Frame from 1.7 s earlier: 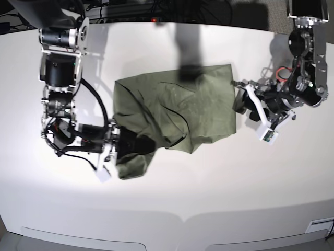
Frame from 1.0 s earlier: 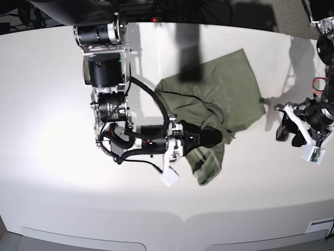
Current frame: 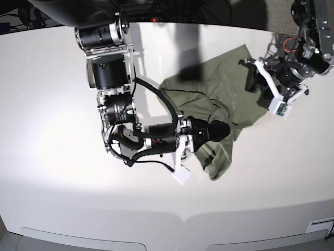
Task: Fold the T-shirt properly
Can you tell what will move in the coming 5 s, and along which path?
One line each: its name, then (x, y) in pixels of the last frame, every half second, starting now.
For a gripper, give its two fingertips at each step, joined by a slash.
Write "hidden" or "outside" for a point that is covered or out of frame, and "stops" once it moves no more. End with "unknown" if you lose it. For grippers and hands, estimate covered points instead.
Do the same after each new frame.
olive green T-shirt: (216, 105) (215, 111) stops
robot's left gripper: (259, 95)/(247, 88) (250, 92)/(237, 85) (243, 106)/(231, 99) (247, 114)/(235, 107) (255, 136)/(243, 128) (298, 157)/(286, 150) (305, 159)/(292, 152) (302, 158)/(290, 152) (272, 152)/(259, 148) (245, 151)/(230, 144) (230, 112)/(217, 108)
robot's right gripper: (223, 141)/(223, 141) (223, 143)/(223, 143) (224, 143)/(224, 143) (235, 143)/(235, 143) (235, 143)/(235, 143) (237, 143)/(236, 143) (245, 137)/(241, 139) (248, 152)/(244, 155) (216, 179)/(208, 184) (191, 164)/(184, 169) (201, 167)/(194, 170)

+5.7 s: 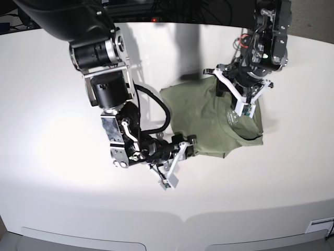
olive green T-shirt: (214, 115) (211, 113) (209, 102) (208, 92) (208, 94) (205, 98) (200, 88) (196, 91) (193, 94) (192, 95) (192, 96)
robot's left gripper: (228, 98)/(216, 94) (233, 107)/(220, 103) (235, 123)/(223, 118) (239, 118)/(224, 111) (237, 93)/(225, 88) (235, 112)/(223, 106) (216, 107)/(205, 99) (220, 115)/(208, 108) (221, 134)/(209, 127) (207, 129)/(194, 122) (190, 108)/(178, 100)
robot's right gripper: (201, 152)/(194, 156) (181, 131)/(175, 136) (172, 98)/(167, 105) (170, 90)/(165, 97) (171, 89)/(165, 96) (171, 78)/(166, 85) (173, 47)/(168, 55) (174, 50)/(170, 58) (166, 80)/(160, 89) (141, 151)/(132, 158) (125, 161)/(116, 167)

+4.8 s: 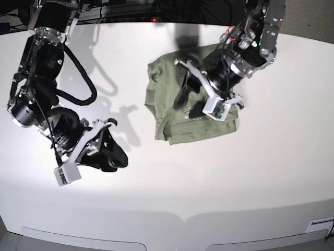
robot's left gripper: (186, 113)/(173, 105) (191, 103)/(180, 96) (191, 101)/(180, 94) (190, 109)/(179, 101) (175, 121)/(164, 110) (148, 94)/(139, 81) (165, 111)/(156, 100) (165, 104)/(156, 94) (168, 124)/(159, 112) (220, 143)/(208, 134) (246, 116)/(234, 107)
robot's right gripper: (124, 165)/(115, 171) (125, 161)/(116, 167) (125, 161)/(116, 167) (125, 161)/(116, 167) (125, 161)/(116, 167) (124, 160)/(116, 167) (124, 160)/(116, 166) (124, 160)/(116, 166) (118, 168)/(109, 174) (72, 169)/(64, 172) (53, 113)/(45, 117)

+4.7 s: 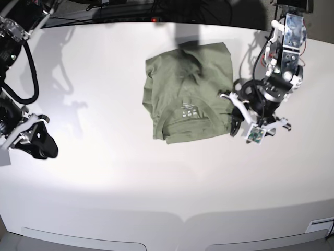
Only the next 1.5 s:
robot's left gripper: (241, 137)/(228, 130) (248, 95)/(235, 85) (276, 33)/(264, 24) outside
robot's right gripper: (53, 158)/(45, 161) (53, 72)/(45, 77) outside/(59, 3) outside

